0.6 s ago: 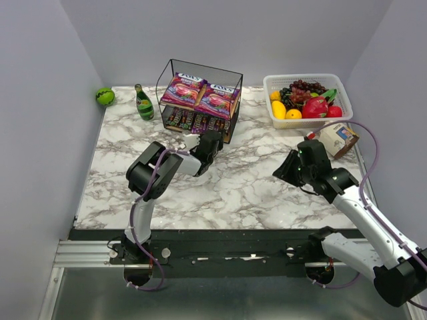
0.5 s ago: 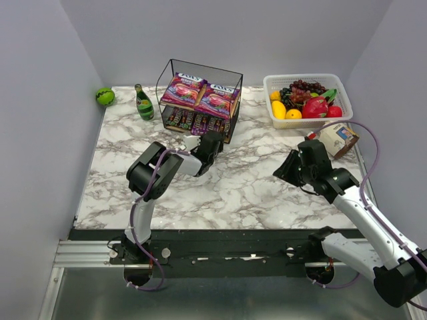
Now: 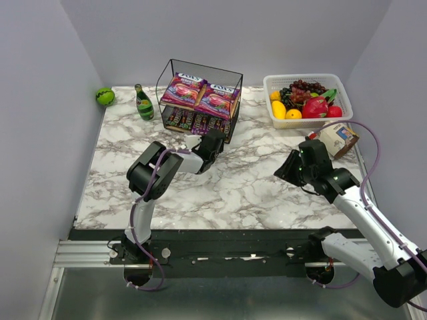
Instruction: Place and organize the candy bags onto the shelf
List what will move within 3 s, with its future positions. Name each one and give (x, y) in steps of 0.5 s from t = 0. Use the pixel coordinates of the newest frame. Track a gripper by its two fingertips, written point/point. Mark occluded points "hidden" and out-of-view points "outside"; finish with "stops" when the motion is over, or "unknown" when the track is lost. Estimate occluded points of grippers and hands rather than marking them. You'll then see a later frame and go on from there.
robot's left gripper: (222, 135)/(222, 135) (223, 135)/(223, 134) (222, 137)/(224, 132) (217, 138)/(220, 133) (192, 130)/(202, 124) (155, 125)/(180, 121) (137, 122)/(164, 118)
robot's right gripper: (276, 173)/(282, 176) (277, 173)/(283, 176) (277, 173)/(283, 176) (277, 173)/(283, 176) (277, 169)/(287, 174) (279, 147)/(299, 156) (281, 139)/(302, 148)

